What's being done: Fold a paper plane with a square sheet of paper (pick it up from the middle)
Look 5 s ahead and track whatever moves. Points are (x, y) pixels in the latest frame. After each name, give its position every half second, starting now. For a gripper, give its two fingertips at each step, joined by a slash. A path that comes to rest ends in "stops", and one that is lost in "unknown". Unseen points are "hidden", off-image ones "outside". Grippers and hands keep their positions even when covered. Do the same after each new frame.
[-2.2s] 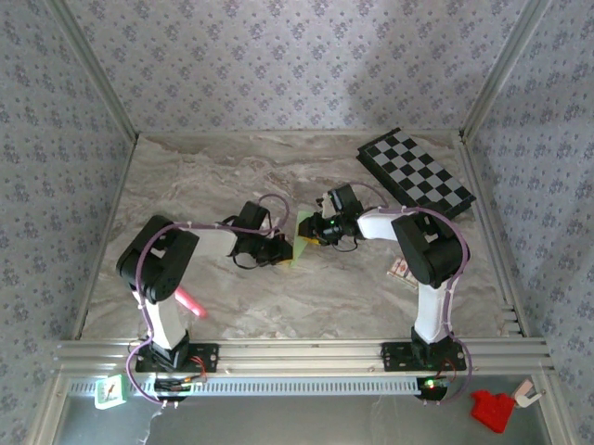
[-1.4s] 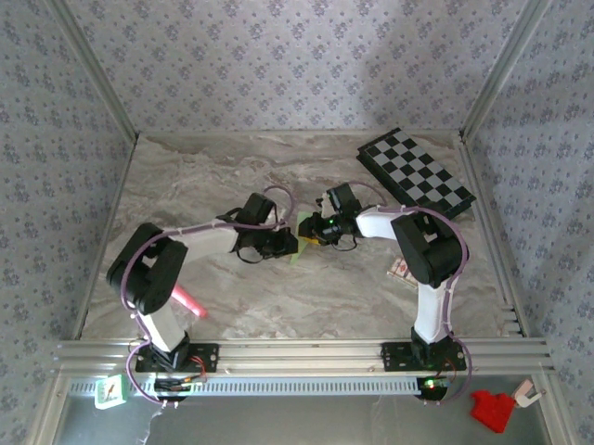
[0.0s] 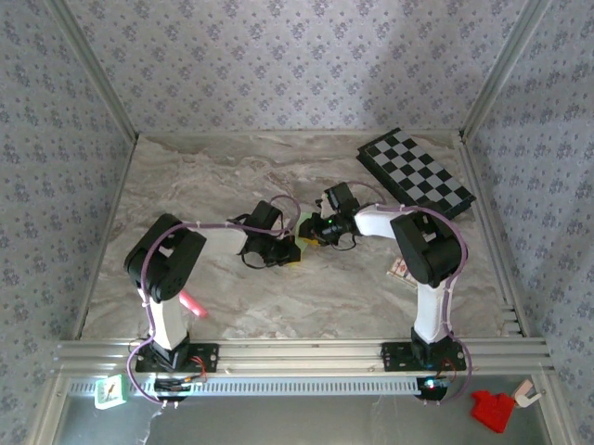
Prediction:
robot's right gripper: (300, 237)/(306, 240) (301, 237)/(307, 240) (300, 239)/(306, 242) (300, 239)/(306, 242) (300, 239)/(306, 242) (300, 238)/(306, 241) (304, 226)/(310, 228) (306, 229)/(312, 230) (305, 228)/(310, 230) (298, 228)/(302, 229) (303, 242)/(304, 242)

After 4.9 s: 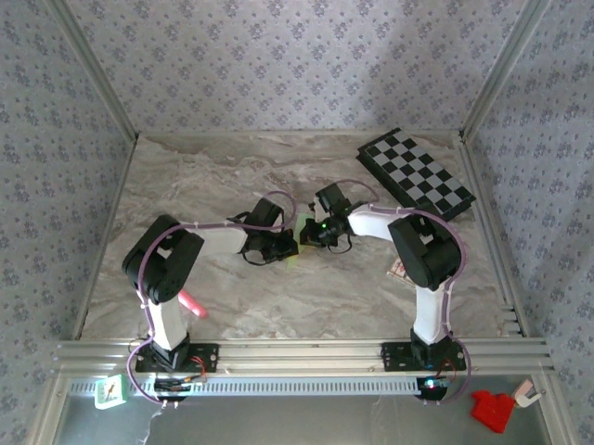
robot's left gripper: (296, 254)/(296, 254) (295, 255)/(295, 255) (295, 256)/(295, 256) (295, 256)/(295, 256) (302, 245)/(303, 245) (298, 254)/(298, 254) (278, 278)/(281, 277) (244, 234)/(262, 228) (209, 218)/(238, 208) stops
robot's right gripper: (302, 242)/(304, 243) (316, 223)/(318, 223) (330, 207)/(332, 207) (304, 233)/(306, 233) (305, 235)/(307, 236) (305, 236)/(306, 236) (305, 235)/(307, 235) (297, 225)/(311, 226) (300, 219)/(320, 224) (299, 229)/(318, 234) (308, 236)/(319, 240)

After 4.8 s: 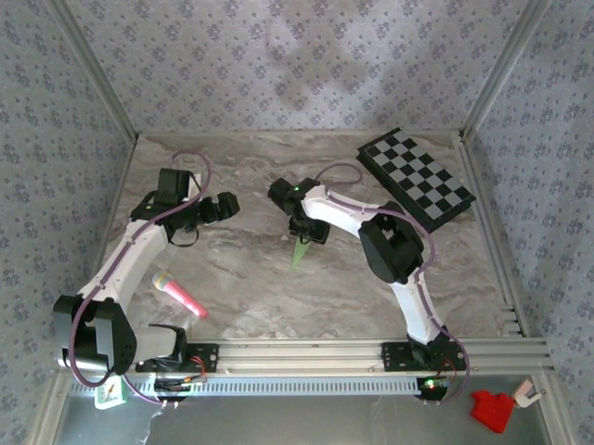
green paper plane: (304, 235) (303, 235) (291, 225) (259, 225) (270, 233) (277, 237) (278, 237) (279, 237) (280, 237) (281, 237) (281, 233)
robot's left gripper: (207, 218)/(234, 206) (207, 218)/(234, 207) (196, 222)/(220, 204) (205, 225)/(222, 203) (228, 234)/(246, 215) (253, 244)/(267, 232) (265, 237)/(272, 232) (267, 237)/(271, 234) (268, 238)/(269, 237) (269, 238)/(269, 237) (267, 233)/(267, 233)
robot's right gripper: (306, 233)/(321, 238) (313, 237)/(315, 238) (294, 214)/(294, 214) (268, 223)/(268, 223) (282, 238)/(282, 238) (287, 239)/(287, 239) (287, 239)/(287, 239) (286, 238)/(287, 239) (287, 237)/(291, 239) (291, 236)/(295, 237) (295, 229)/(295, 229)

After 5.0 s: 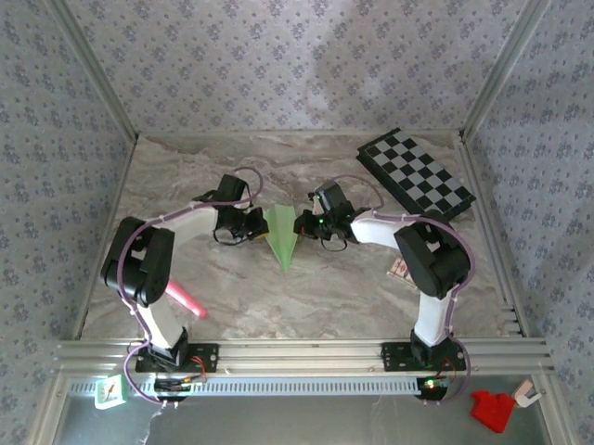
robot's left gripper: (267, 233)/(267, 233) (259, 239)/(262, 238) (263, 238)/(270, 234) (274, 250)/(282, 246) (277, 248)/(285, 244) (276, 254)/(288, 249) (277, 257)/(294, 252) (274, 254)/(289, 251) (276, 254)/(285, 253) (279, 253)/(283, 252) (280, 241)/(280, 241)
robot's right gripper: (295, 229)/(295, 229) (299, 234)/(299, 234) (297, 234)/(298, 234) (296, 234)/(297, 235) (296, 235)/(297, 235) (295, 235)/(296, 235) (294, 235)/(296, 235) (294, 235)/(295, 235) (294, 235)/(295, 235) (294, 234)/(296, 235) (311, 218)/(324, 223)

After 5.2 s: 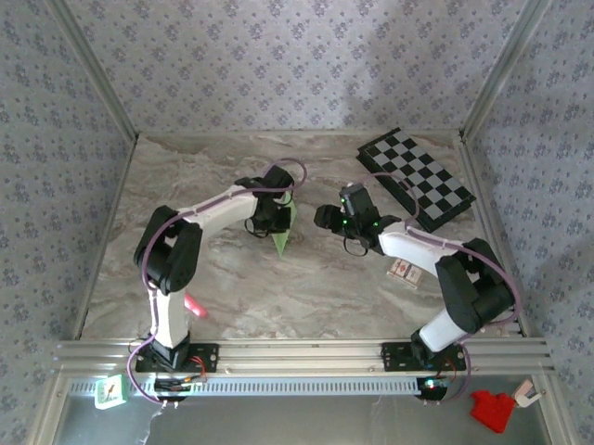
green paper plane: (282, 223) (278, 225) (278, 225) (278, 211) (279, 201) (281, 195) stops
robot's left gripper: (279, 231)/(280, 231) (274, 235)/(277, 235) (274, 238)/(277, 238) (274, 219)/(275, 219) (278, 199)/(279, 199) (275, 205)/(280, 205) (274, 205)/(282, 205) (272, 206)/(285, 205) (273, 205)/(286, 205) (272, 198)/(287, 196) (250, 165)/(277, 162)
robot's right gripper: (319, 216)/(335, 222) (325, 222)/(341, 227) (325, 222)/(341, 227) (324, 218)/(348, 225) (327, 218)/(356, 223) (326, 218)/(355, 224) (326, 218)/(355, 224) (326, 220)/(355, 225) (327, 220)/(356, 225) (327, 218)/(356, 225) (344, 194)/(376, 199)

